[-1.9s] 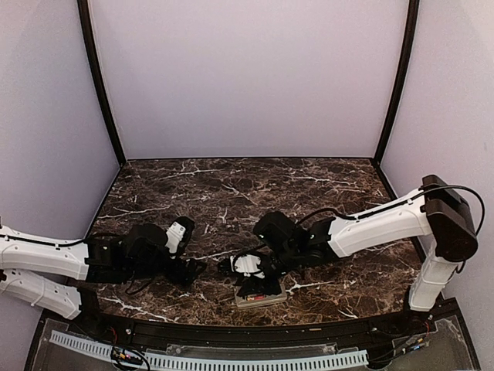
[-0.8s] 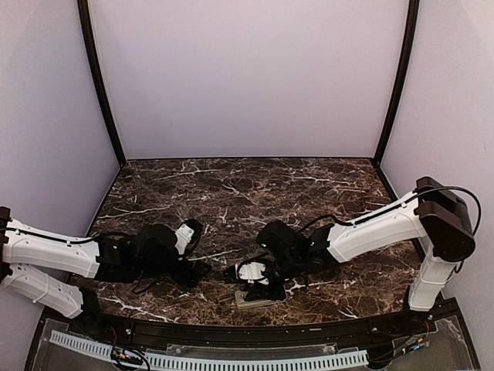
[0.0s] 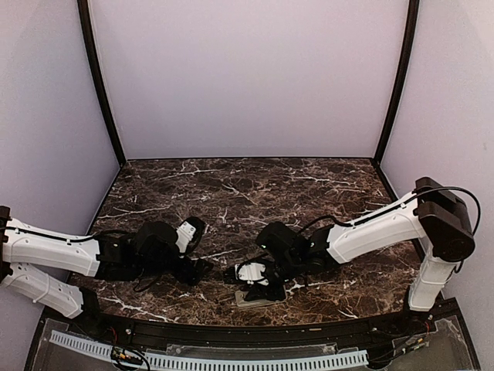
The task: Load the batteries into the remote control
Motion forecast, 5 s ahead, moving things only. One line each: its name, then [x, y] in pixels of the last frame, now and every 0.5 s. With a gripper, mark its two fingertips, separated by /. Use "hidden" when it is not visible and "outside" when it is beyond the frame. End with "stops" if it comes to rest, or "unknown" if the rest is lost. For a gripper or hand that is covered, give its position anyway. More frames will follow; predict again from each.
robot's left gripper: [191, 250]/[212, 266] [191, 250]/[212, 266] [191, 250]/[212, 266] [192, 251]/[213, 267] [196, 252]/[215, 270] [217, 275]/[224, 285] [233, 290]/[235, 294] [242, 290]/[243, 293] [244, 294]/[245, 297] [244, 294]/[246, 299] [251, 277]/[259, 301]
robot's right gripper: [247, 298]/[246, 292] [248, 300]/[246, 292] [249, 301]/[247, 293] [251, 306]/[247, 292] [249, 304]/[244, 287] [252, 270]/[252, 270] [259, 292]/[259, 292] [260, 293]/[260, 293] [260, 293]/[260, 293] [261, 292]/[261, 292] [263, 273]/[267, 272]

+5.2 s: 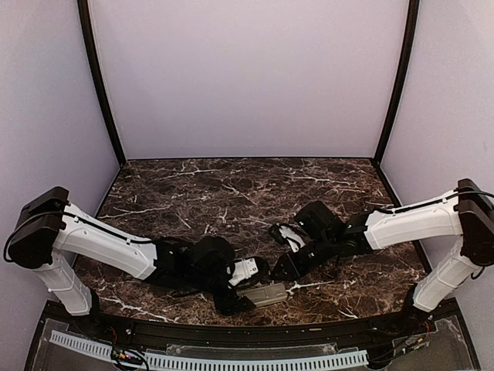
robot's left gripper: [247, 283]/[254, 308] [247, 291]/[251, 307] [248, 292]/[252, 308] [249, 289]/[254, 309] [250, 288]/[254, 305] [250, 290]/[253, 303] [250, 292]/[252, 303] [250, 292]/[252, 303] [248, 283]/[252, 304] [215, 264]/[225, 280] [209, 260]/[221, 276]
robot's right gripper: [272, 277]/[278, 274] [277, 279]/[283, 276] [276, 279]/[282, 277] [275, 280]/[281, 277] [275, 281]/[281, 278] [275, 281]/[280, 278] [274, 281]/[280, 278] [274, 282]/[279, 279] [269, 276]/[270, 275] [243, 287]/[243, 287] [243, 297]/[243, 297]

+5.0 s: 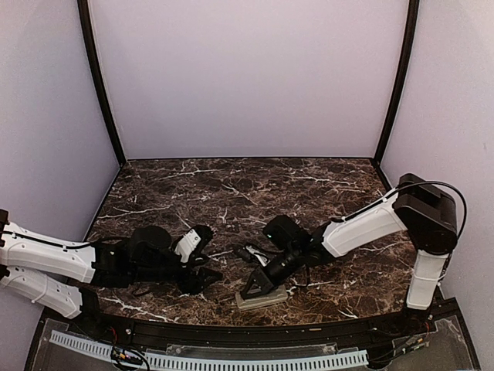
robot's left gripper: [209, 260]/[221, 276] [208, 260]/[221, 276] [208, 260]/[221, 276] [213, 266]/[224, 282] [249, 273]/[256, 289] [258, 281]/[262, 294] [258, 279]/[265, 295] [224, 257]/[239, 277] [185, 244]/[205, 262] stops
robot's right gripper: [244, 297]/[244, 297] [246, 290]/[246, 290] [255, 309]/[255, 309] [252, 285]/[252, 285] [277, 268]/[284, 266] [282, 274]/[288, 273] [280, 269]/[287, 267] [255, 269]/[262, 248] [258, 300]/[253, 267] [269, 308]/[262, 279] [269, 306]/[264, 283]

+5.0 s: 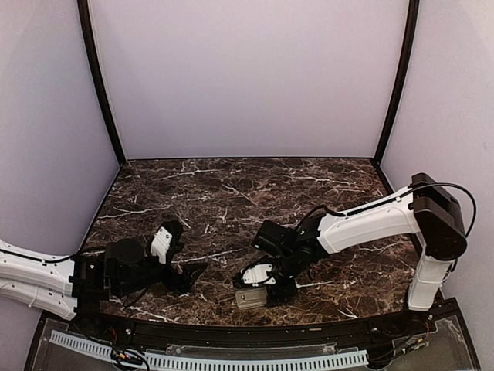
grey remote control: [261, 296] [261, 296] [252, 281] [234, 247] [229, 233] [229, 229] [229, 229] [229, 229] [229, 230] [229, 233] [229, 235]
grey battery cover: [255, 294] [255, 294] [246, 278] [231, 243] [228, 227] [228, 223] [228, 223] [228, 223] [228, 224] [228, 227] [228, 229]
robot's left gripper: [184, 245]/[206, 265] [183, 242]/[205, 262] [193, 242]/[209, 266] [213, 233]/[222, 270] [229, 225]/[236, 261] [222, 205]/[231, 244] [231, 216]/[234, 244] [234, 217]/[236, 240] [233, 219]/[234, 242] stops
robot's right gripper: [269, 306]/[264, 282] [267, 303]/[264, 288] [257, 291]/[257, 275] [241, 262]/[242, 243] [233, 244]/[234, 224] [237, 246]/[235, 224] [236, 248]/[234, 226] [236, 248]/[234, 226] [242, 257]/[239, 210] [260, 199]/[260, 197] [235, 216]/[235, 216]

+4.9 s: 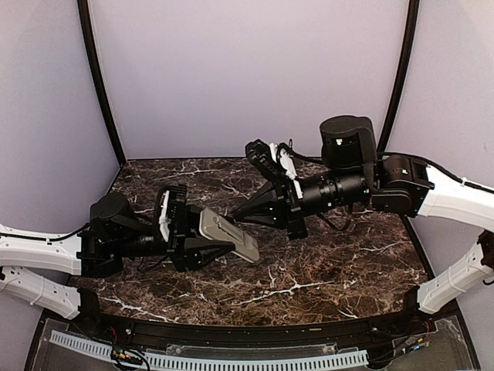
grey remote control: [228, 235] [230, 236] [228, 233] [213, 221] [199, 218] [207, 244] [213, 255] [214, 252] [214, 247] [213, 247] [223, 268]
grey battery cover: [228, 229] [229, 228] hidden [287, 298] stops
robot's left gripper: [233, 221]/[234, 244] [233, 221]/[234, 243] [231, 220]/[233, 242] [213, 209]/[221, 226] [195, 204]/[205, 219] [209, 236]/[215, 253] [218, 244]/[218, 266] [220, 240]/[220, 262] [217, 234]/[218, 256] [211, 228]/[215, 257] [171, 199]/[188, 225]
robot's right gripper: [234, 217]/[234, 217] [232, 228]/[232, 228] [236, 235]/[236, 235] [275, 192]/[279, 189] [282, 259]/[292, 254] [264, 284]/[284, 263] [233, 282]/[229, 243] [224, 277]/[220, 249] [220, 270]/[217, 250] [218, 270]/[216, 250] [228, 279]/[234, 264]

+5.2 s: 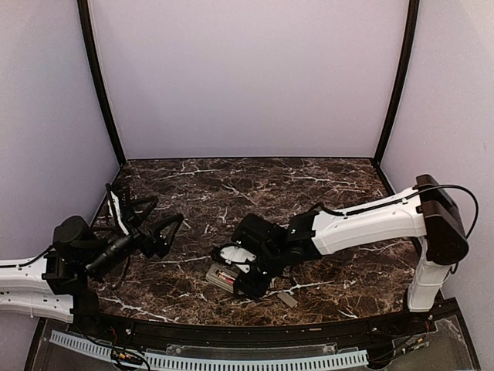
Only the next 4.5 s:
grey remote control: [230, 282] [241, 301] stops
grey battery cover: [287, 298] [287, 298] [287, 298] [287, 298] [287, 298] [286, 298] [280, 295] [276, 293] hidden hidden
robot's left gripper: [158, 199]/[183, 216] [149, 210]/[176, 222] [152, 213]/[178, 226] [156, 217]/[181, 232] stops
robot's right gripper: [236, 297]/[243, 283] [247, 309]/[256, 296] [230, 294]/[250, 274] [293, 308]/[304, 302] [292, 317]/[303, 310] [291, 312]/[299, 307] [288, 305]/[291, 302] [286, 301]/[288, 300] [271, 303]/[287, 288] [274, 301]/[284, 291]

